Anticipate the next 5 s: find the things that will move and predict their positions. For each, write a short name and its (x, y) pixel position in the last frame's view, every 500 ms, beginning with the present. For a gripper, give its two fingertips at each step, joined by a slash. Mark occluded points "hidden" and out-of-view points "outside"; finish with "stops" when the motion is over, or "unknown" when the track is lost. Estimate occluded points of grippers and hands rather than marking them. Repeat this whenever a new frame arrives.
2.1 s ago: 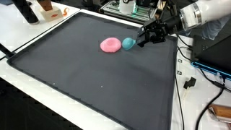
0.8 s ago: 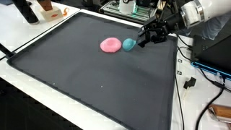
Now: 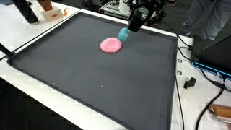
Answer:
teal plastic scoop: (125, 33) (120, 23) (117, 18) (116, 20) (116, 22) (115, 24) (113, 27) (110, 31) (110, 33) (110, 35) (110, 36)
gripper: (128, 20)/(137, 27) (118, 6)/(129, 12) (113, 1)/(124, 6) (113, 2)/(124, 7) (109, 9)/(119, 11) (104, 15)/(113, 13) (102, 20)/(108, 17) (99, 25)/(105, 22) (100, 28)/(105, 25) (99, 30)/(104, 27) (99, 31)/(104, 28)

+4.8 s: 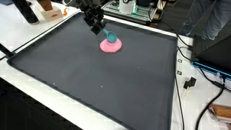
teal plastic scoop: (110, 36) (110, 36) (110, 36) (110, 36) (110, 36) (111, 34) (112, 29) (112, 25) (108, 18) (108, 15) (111, 17)
gripper: (99, 30)/(104, 28) (99, 31)/(104, 29) (99, 32)/(104, 29) (99, 32)/(104, 29) (99, 32)/(104, 29) (100, 31)/(106, 28) (101, 26)/(108, 24) (102, 14)/(111, 13) (100, 3)/(109, 6) outside/(111, 3) (106, 1)/(115, 6)

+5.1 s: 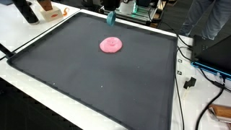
teal plastic scoop: (112, 17) (115, 26) (117, 33) (118, 37) (119, 37) (119, 36) (119, 35) (119, 33) (118, 32) (114, 32) (113, 31)
gripper: (107, 2)/(117, 7) (116, 14)/(125, 20) (120, 23)/(128, 29) (124, 27)/(131, 34) (125, 27)/(130, 34) (126, 27)/(130, 34) (125, 28)/(130, 35) (123, 25)/(130, 31) (116, 21)/(126, 26) (106, 22)/(117, 22) (103, 22)/(112, 20)

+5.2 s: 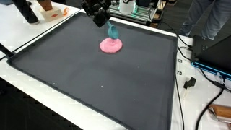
teal plastic scoop: (112, 30) (109, 30) (108, 31) (108, 32) (108, 32) (105, 31) (103, 31) (103, 32) (106, 29) (112, 22) (117, 14)
gripper: (100, 22)/(109, 19) (97, 23)/(104, 19) (97, 25)/(103, 21) (96, 27)/(102, 22) (97, 28)/(102, 23) (94, 27)/(99, 22) (92, 26)/(96, 21) (92, 27)/(96, 22) (94, 24)/(99, 18) (99, 15)/(106, 10) (106, 3)/(115, 1)

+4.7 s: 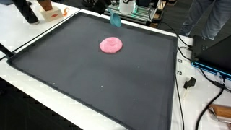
teal plastic scoop: (114, 18) (119, 11) (120, 9) (121, 8) (121, 14) (120, 21) (120, 27) (120, 33) (118, 35) (117, 37) (117, 38)
gripper: (102, 10)/(110, 6) outside outside outside outside (109, 9)/(119, 5) (108, 21)/(116, 16) (109, 28)/(116, 24) (107, 31)/(114, 26) (106, 33)/(112, 28) (105, 34)/(111, 30)

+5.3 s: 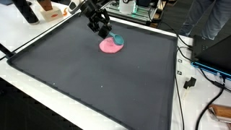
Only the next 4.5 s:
teal plastic scoop: (117, 39) (117, 39) (116, 39) (116, 39) (117, 39) (116, 39) (116, 37) (114, 28) (113, 23) (114, 21)
gripper: (105, 35)/(111, 31) (105, 35)/(111, 31) (105, 35)/(111, 31) (104, 35)/(110, 31) (105, 36)/(111, 32) (105, 35)/(111, 32) (105, 32)/(111, 28) (103, 21)/(111, 16) (103, 11)/(113, 9) (107, 9)/(118, 10)

